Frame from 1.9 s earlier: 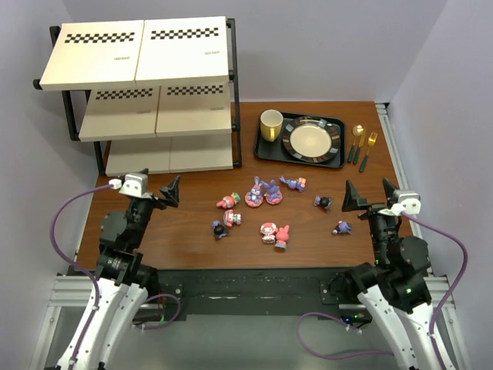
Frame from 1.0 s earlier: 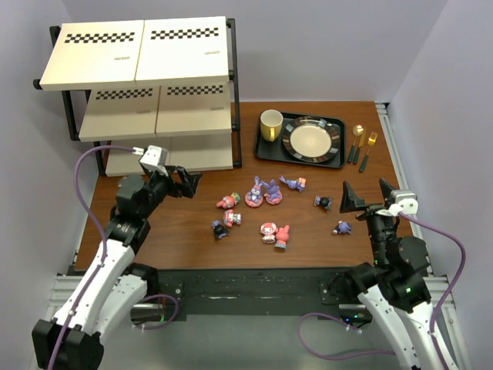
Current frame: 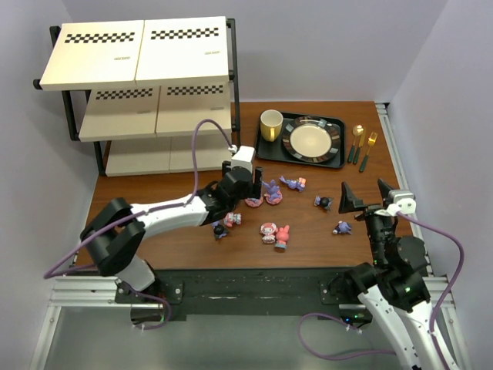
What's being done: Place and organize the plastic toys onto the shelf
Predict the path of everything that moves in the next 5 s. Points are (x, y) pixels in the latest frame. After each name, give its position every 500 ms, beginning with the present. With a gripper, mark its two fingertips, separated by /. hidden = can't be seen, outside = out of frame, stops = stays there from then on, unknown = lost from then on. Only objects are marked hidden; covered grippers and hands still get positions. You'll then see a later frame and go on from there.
purple bunny with white face on pink base: (254, 193) (254, 193) (254, 193) (255, 194) (254, 195) (248, 193) (198, 182) (159, 173) (140, 167) (134, 161) (136, 159)
robot's left gripper: (239, 177)/(259, 181) (249, 181)/(264, 184) (251, 185)/(264, 188) (252, 186)/(263, 188) (250, 188)/(259, 191) (244, 186)/(253, 188) (200, 173)/(210, 173) (153, 167)/(163, 165) (135, 163)/(144, 162) (130, 160)/(139, 159) (132, 155)/(142, 154)

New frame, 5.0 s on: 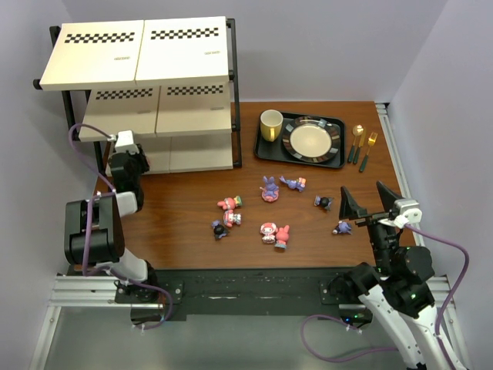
purple bunny with white face on pink base: (136, 159) (142, 158) stops
robot's left gripper: (132, 155)/(142, 153) (135, 157)/(144, 155) (136, 154)/(145, 152) (134, 153)/(147, 149) (132, 155)/(145, 150) (133, 162)/(144, 155) (135, 161)/(143, 157) (133, 161)/(139, 157) (128, 163)/(141, 155) (138, 164)/(155, 155) (202, 182)/(222, 180)

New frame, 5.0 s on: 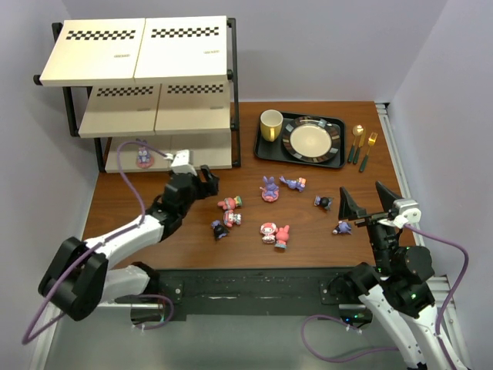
purple bunny on pink cake: (270, 190) (270, 190) (270, 190) (270, 190) (270, 190) (274, 193) (276, 199) (268, 198) (264, 200) (262, 203) (262, 206)
robot's left gripper: (197, 180)/(217, 178) (242, 184)/(264, 188) (230, 193)/(254, 198) (221, 197)/(245, 203) (223, 200)/(246, 206) (226, 202)/(248, 209) (239, 204)/(261, 209) (246, 206)/(262, 203) (254, 202)/(264, 200) (253, 201)/(255, 201) (241, 201)/(243, 201)
robot's right gripper: (342, 186)/(375, 180) (319, 178)/(350, 172) (286, 186)/(312, 179) (271, 186)/(287, 175) (266, 183)/(273, 176) (272, 183)/(272, 183) (282, 185)/(282, 185) (278, 189)/(279, 189) (274, 193)/(274, 193) (267, 193)/(277, 199) (265, 180)/(281, 177)

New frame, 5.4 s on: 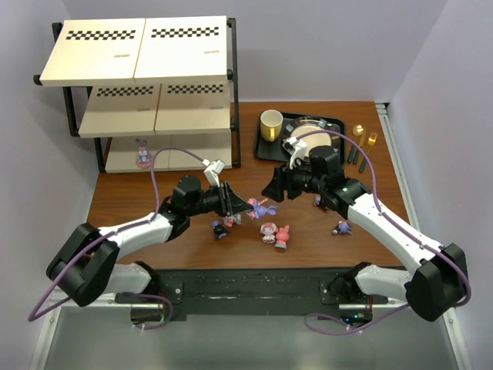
robot's left gripper: (249, 206)/(251, 206) (253, 207)/(255, 208) (255, 209)/(257, 209) (239, 198)/(254, 202) (242, 204)/(260, 218) (248, 203)/(266, 219) (248, 204)/(263, 216) (253, 203)/(268, 215) (255, 202)/(269, 212) (251, 201)/(268, 213) (248, 201)/(264, 211)
robot's right gripper: (263, 192)/(274, 186) (265, 205)/(272, 200) (268, 207)/(269, 207) (275, 206)/(275, 206) (275, 206)/(275, 206) (274, 202)/(274, 202) (272, 202)/(272, 202) (271, 205)/(271, 205) (270, 206)/(270, 206) stops

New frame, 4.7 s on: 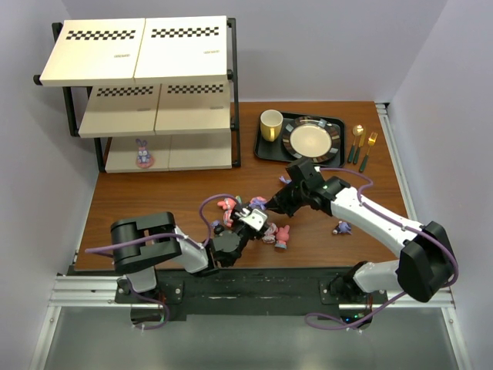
purple bunny on pink cake: (259, 203) (259, 203) (259, 203) (250, 202) (230, 194) (194, 178) (185, 172) (187, 165) (184, 160) (182, 155) (182, 156)
robot's left gripper: (251, 202)/(266, 212) (248, 200)/(265, 211) (251, 202)/(262, 209) (248, 202)/(258, 209) (220, 192)/(232, 197) (181, 174)/(193, 174) (176, 172)/(187, 171) (180, 167)/(191, 166) (177, 161)/(188, 160) (175, 157)/(186, 155) (176, 157)/(186, 156)
robot's right gripper: (267, 206)/(267, 206) (266, 205)/(266, 206) (266, 206)/(266, 206) (261, 202)/(269, 214) (264, 192)/(280, 212) (271, 185)/(293, 191) (271, 189)/(294, 187) (271, 191)/(293, 186) stops

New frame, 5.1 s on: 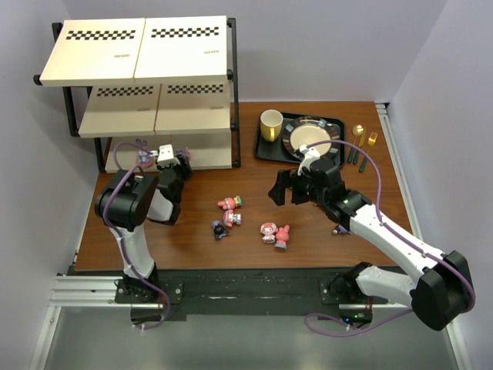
slim purple bunny figure: hidden hidden hidden (293, 183) (293, 184) (286, 193) (275, 203) (274, 203) (271, 201) (260, 197) (247, 189)
robot's left gripper: (175, 158)/(186, 157) (172, 166)/(189, 163) (167, 169)/(188, 164) (185, 173)/(205, 169) (197, 206)/(215, 201) (209, 214)/(228, 211) (241, 205)/(258, 201) (256, 205)/(265, 202) (265, 199)/(265, 199) (241, 179)/(241, 179) (239, 181)/(240, 181)
robot's right gripper: (270, 193)/(292, 188) (270, 193)/(292, 188) (275, 189)/(299, 185) (300, 173)/(322, 179) (296, 175)/(313, 182) (295, 186)/(297, 188) (276, 196)/(283, 199) (280, 196)/(287, 198) (279, 195)/(288, 198) (263, 199)/(285, 193) (252, 203)/(266, 191)

